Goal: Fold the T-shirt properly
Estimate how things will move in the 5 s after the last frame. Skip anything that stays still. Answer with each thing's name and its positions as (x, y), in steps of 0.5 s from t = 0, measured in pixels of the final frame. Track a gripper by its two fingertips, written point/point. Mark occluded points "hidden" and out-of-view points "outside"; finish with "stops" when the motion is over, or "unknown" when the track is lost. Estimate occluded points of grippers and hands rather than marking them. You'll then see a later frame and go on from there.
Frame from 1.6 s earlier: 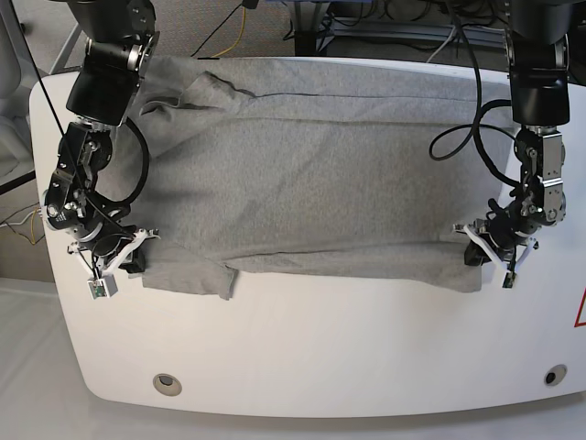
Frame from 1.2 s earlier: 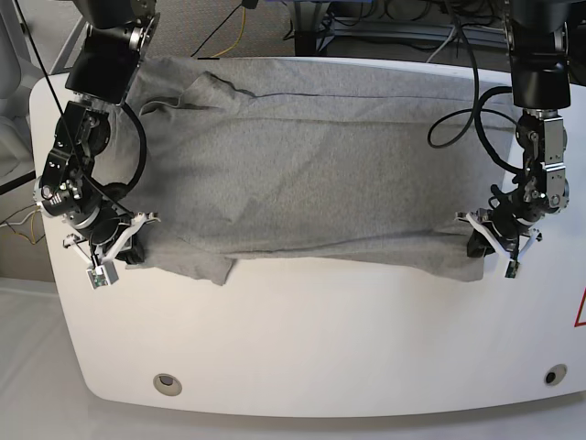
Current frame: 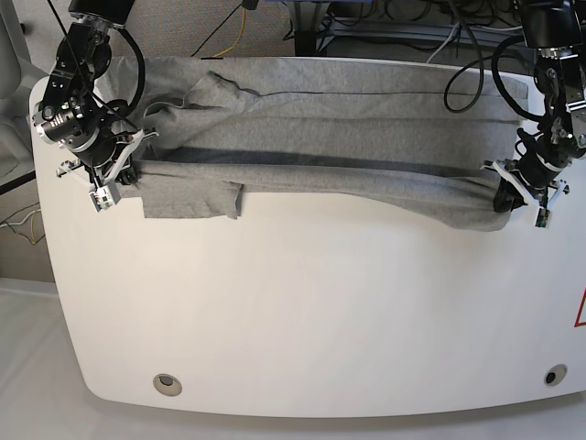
robot's left gripper: (503, 215)/(503, 215) (509, 208)/(508, 208) (498, 188)/(490, 185) (511, 179)/(490, 171) (519, 204)/(496, 195) (517, 215)/(494, 207) (516, 208)/(494, 200) stops
robot's right gripper: (131, 183)/(130, 184) (132, 178)/(132, 178) (132, 172)/(131, 172) (144, 159)/(120, 167) (152, 175)/(125, 184) (152, 226)/(126, 232) (159, 241)/(136, 240) (167, 240)/(147, 237) (172, 238)/(152, 235) (176, 235)/(155, 235) (183, 233)/(170, 235)

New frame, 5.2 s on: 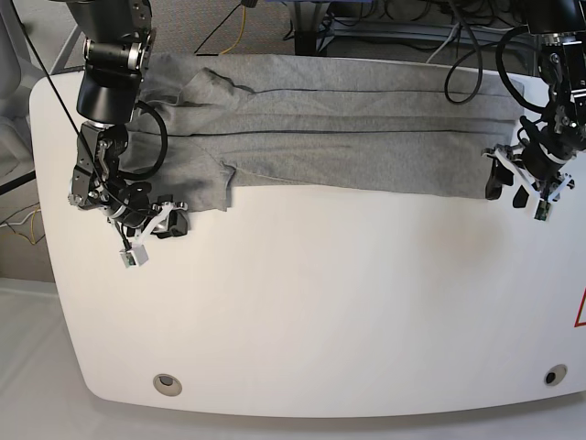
robot's left gripper: (514, 208)/(491, 201) (513, 208)/(490, 200) (513, 208)/(490, 200) (512, 207)/(489, 200) (511, 205)/(488, 198) (510, 205)/(488, 198) (511, 205)/(488, 197) (511, 206)/(488, 198) (508, 204)/(486, 197) (502, 199)/(479, 191) (502, 200)/(479, 193)
robot's right gripper: (182, 233)/(171, 234) (187, 239)/(167, 239) (189, 237)/(169, 238) (200, 236)/(180, 238) (230, 237)/(210, 241) (223, 233)/(206, 238) (218, 229)/(207, 233) (214, 201)/(208, 203) (205, 180)/(193, 185) (225, 199)/(213, 205) (220, 194)/(210, 198)

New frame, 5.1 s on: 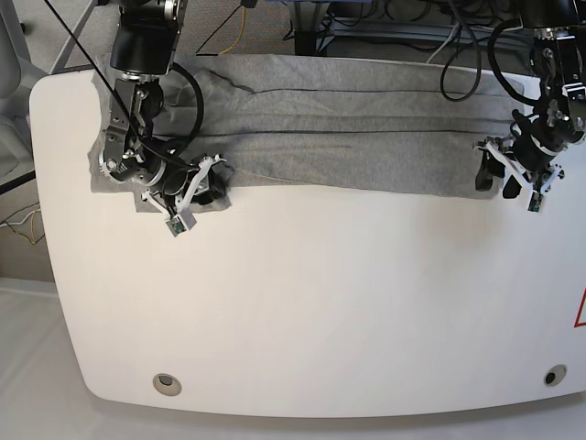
robot's left gripper: (503, 199)/(481, 192) (499, 198)/(481, 192) (501, 198)/(480, 192) (505, 198)/(484, 192) (507, 192)/(485, 186) (507, 193)/(486, 187) (506, 189)/(484, 183) (505, 189)/(484, 183) (484, 182)/(463, 177) (486, 185)/(465, 180) (486, 189)/(465, 184)
robot's right gripper: (220, 195)/(210, 199) (221, 198)/(210, 202) (212, 204)/(201, 209) (198, 205)/(187, 209) (190, 210)/(178, 215) (187, 212)/(176, 218) (193, 197)/(181, 204) (202, 199)/(191, 204) (206, 191)/(195, 196) (190, 197)/(179, 202) (144, 214)/(133, 217)

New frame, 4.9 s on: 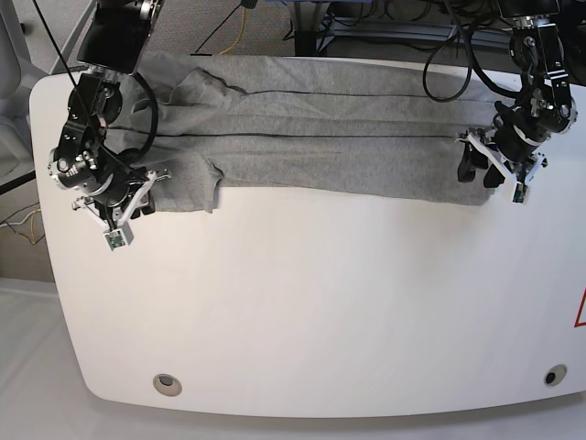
robot's right gripper: (152, 213)/(141, 216) (130, 213)/(120, 215) (143, 211)/(118, 215) (149, 209)/(124, 211) (147, 211)/(143, 211) (148, 211)/(146, 211) (139, 212)/(138, 213) (140, 203)/(139, 203) (147, 185)/(145, 185) (148, 181)/(146, 181) (151, 153)/(149, 154)

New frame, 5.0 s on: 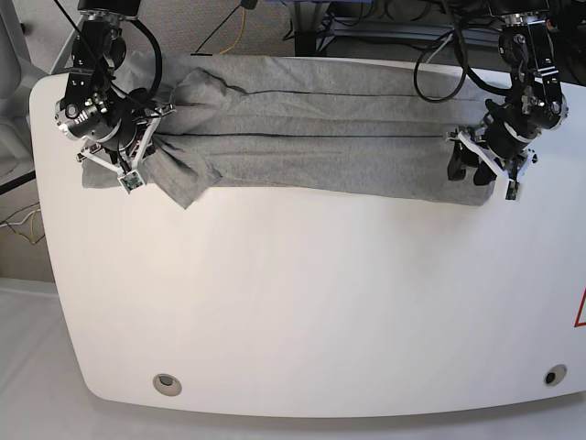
grey T-shirt: (290, 128) (289, 126) (286, 122) (287, 124) (287, 124) (287, 124) (287, 124) (294, 127) (305, 132) (312, 139) (308, 146)
robot's left gripper: (476, 187)/(455, 182) (476, 187)/(454, 182) (472, 185)/(450, 181) (471, 178)/(450, 173) stops
robot's right gripper: (151, 153)/(149, 154) (152, 131)/(150, 132) (153, 119)/(151, 119) (153, 126)/(151, 126) (163, 128)/(139, 139) (141, 129)/(116, 140) (136, 123)/(115, 133) (150, 123)/(149, 123) (174, 140)/(174, 140) (177, 148)/(176, 149) (165, 165)/(164, 165)

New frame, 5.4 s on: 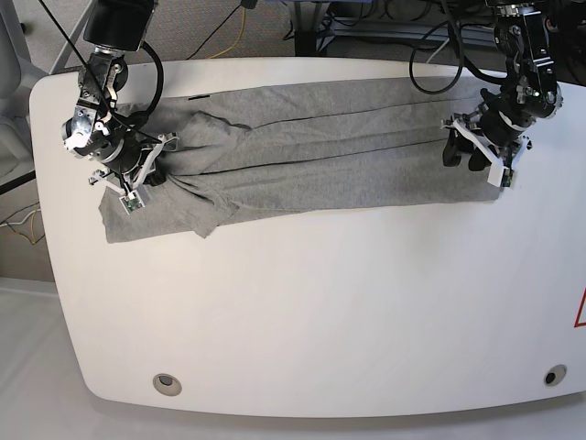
robot's left gripper: (471, 172)/(450, 168) (471, 172)/(450, 168) (490, 174)/(465, 168) (544, 172)/(506, 165) (552, 120)/(522, 122) (547, 128)/(518, 131) (522, 140)/(494, 142) (507, 149)/(480, 151) (490, 152)/(464, 153) (486, 151)/(465, 152) (478, 147)/(470, 147)

